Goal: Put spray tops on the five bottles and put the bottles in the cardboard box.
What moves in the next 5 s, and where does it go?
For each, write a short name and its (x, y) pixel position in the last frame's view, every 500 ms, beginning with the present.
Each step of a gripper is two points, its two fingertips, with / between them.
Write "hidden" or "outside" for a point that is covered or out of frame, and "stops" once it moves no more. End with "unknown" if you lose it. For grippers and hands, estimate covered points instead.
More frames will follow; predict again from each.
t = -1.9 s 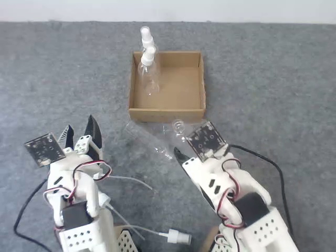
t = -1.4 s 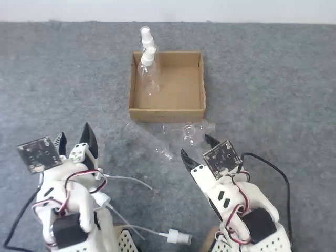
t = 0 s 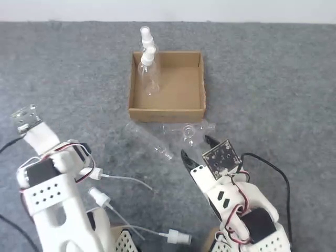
clear plastic bottle: (195, 145) (195, 147) (195, 147) (195, 147) (195, 147) (195, 147) (195, 147) (195, 147) (194, 144) (193, 141) (188, 138)
white spray top with tube: (105, 175) (105, 175) (105, 178) (106, 182) (106, 185) (103, 175) (101, 161) (98, 144) (94, 136) (94, 127) (95, 119)
left gripper: (67, 159)/(87, 147) (71, 172)/(87, 159) (77, 172)/(90, 160) (82, 171)/(94, 162) (88, 171)/(98, 164) (92, 157)/(103, 152) (90, 143)/(100, 136) (79, 118)/(87, 107) (65, 108)/(75, 100) (59, 101)/(70, 94) (56, 99)/(66, 92)
right gripper: (182, 149)/(205, 135) (182, 151)/(204, 137) (182, 151)/(204, 137) (182, 151)/(204, 137) (182, 151)/(204, 137) (182, 151)/(204, 137) (182, 151)/(204, 137) (181, 150)/(204, 136) (180, 147)/(203, 133) (178, 143)/(201, 128) (172, 137)/(195, 123)

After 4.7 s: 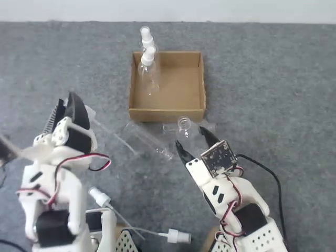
clear plastic bottle: (191, 140) (186, 138) (182, 139) (177, 142) (173, 145) stops
white spray top with tube: (97, 122) (94, 117) (95, 116) (95, 116) (96, 115) (96, 117) (97, 119) (113, 123) (129, 125) (152, 133) (159, 138)
left gripper: (60, 99)/(71, 92) (53, 100)/(63, 92) (52, 103)/(61, 95) (52, 103)/(61, 95) (52, 103)/(61, 95) (54, 105)/(63, 97) (56, 107)/(64, 99) (77, 106)/(85, 99) (98, 103)/(108, 98) (128, 110)/(140, 109) (138, 115)/(150, 114)
right gripper: (176, 140)/(200, 126) (169, 135)/(192, 121) (165, 138)/(188, 122) (162, 145)/(181, 126) (158, 152)/(174, 130) stops

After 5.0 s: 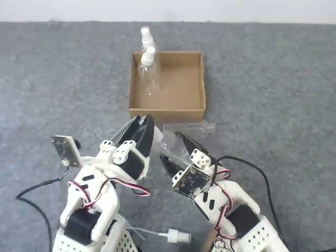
white spray top with tube: (159, 138) (159, 137) (162, 139) (163, 138) (163, 138) (165, 139) (165, 138) (165, 134) (165, 131) (166, 128) (163, 128)
left gripper: (138, 115)/(150, 114) (140, 115)/(151, 115) (146, 116)/(159, 118) (148, 115)/(159, 116) (148, 115)/(159, 116) (149, 118)/(161, 120) (150, 122)/(166, 124) (146, 123)/(168, 126) (123, 116)/(139, 117) (101, 108)/(110, 108) (86, 102)/(91, 100)
right gripper: (160, 154)/(175, 132) (160, 157)/(176, 135) (162, 159)/(178, 138) (161, 159)/(179, 140) (160, 159)/(179, 140) (161, 158)/(180, 139) (161, 157)/(180, 139) (161, 157)/(180, 137) (161, 152)/(181, 133) (161, 146)/(182, 128) (158, 145)/(178, 127)

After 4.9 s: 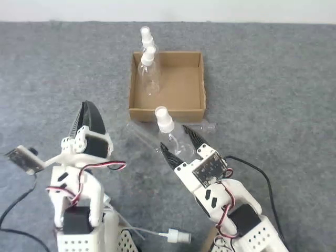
clear plastic bottle: (177, 143) (164, 153) (161, 154) (164, 149) (166, 149) (168, 149) (169, 150) (167, 150) (168, 147) (174, 148) (177, 143)
white spray top with tube: (167, 125) (148, 141) (148, 148) (156, 148) (162, 152) (167, 154) (169, 154) (168, 155) (169, 152) (172, 150) (175, 147)
left gripper: (83, 102)/(88, 100) (98, 102)/(103, 100) (122, 108)/(126, 107) (142, 115)/(145, 116) (146, 119)/(150, 120) (152, 123)/(155, 124) (155, 124)/(158, 125) (149, 122)/(152, 123) (129, 119)/(132, 119) (105, 123)/(108, 123) (104, 124)/(107, 124)
right gripper: (161, 142)/(182, 124) (146, 157)/(163, 135) (144, 161)/(160, 136) (149, 159)/(164, 134) (150, 160)/(165, 134) (153, 161)/(168, 134) (154, 161)/(169, 135) (153, 159)/(168, 135) (153, 153)/(171, 133) (159, 153)/(177, 134) (160, 148)/(179, 129)

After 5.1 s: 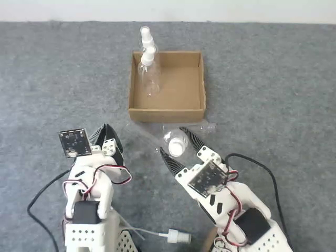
clear plastic bottle: (177, 142) (172, 129) (159, 112) (147, 95) (141, 84) (144, 85) (145, 89) (144, 90) (142, 92) (140, 90) (139, 88)
white spray top with tube: (176, 146) (170, 129) (155, 106) (140, 82) (135, 67) (140, 67) (143, 72) (140, 73) (131, 76) (117, 77) (116, 76)
left gripper: (104, 123)/(107, 123) (88, 121)/(91, 120) (86, 121)/(89, 120) (85, 121)/(88, 121) (85, 121)/(87, 121) (85, 121)/(87, 121) (84, 121)/(87, 121) (82, 121)/(85, 121) (79, 122)/(82, 121) (77, 122)/(80, 122) (77, 122)/(79, 122)
right gripper: (160, 146)/(179, 127) (154, 132)/(176, 111) (144, 115)/(166, 97) (134, 98)/(156, 82) (131, 89)/(152, 75) (135, 93)/(156, 79) (137, 98)/(158, 84) (137, 98)/(158, 84) (135, 102)/(157, 85) stops

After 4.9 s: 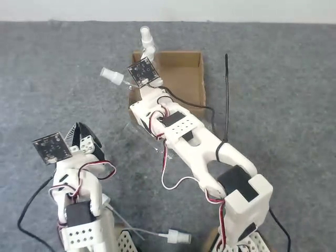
clear plastic bottle: (139, 88) (139, 85) (136, 85) (133, 85) (134, 84) (134, 83) (135, 87) stops
white spray top with tube: (116, 78) (118, 71) (116, 68) (114, 65) (117, 62) (120, 60) (118, 69) (118, 69) (118, 69) hidden hidden
right gripper: (135, 103)/(157, 86) (136, 102)/(158, 86) (135, 102)/(157, 86) (134, 102)/(155, 86) (136, 101)/(156, 86) (138, 100)/(157, 86) (141, 106)/(160, 89) (141, 104)/(160, 88) (128, 108)/(149, 89) (113, 98)/(133, 79) (112, 92)/(130, 71)

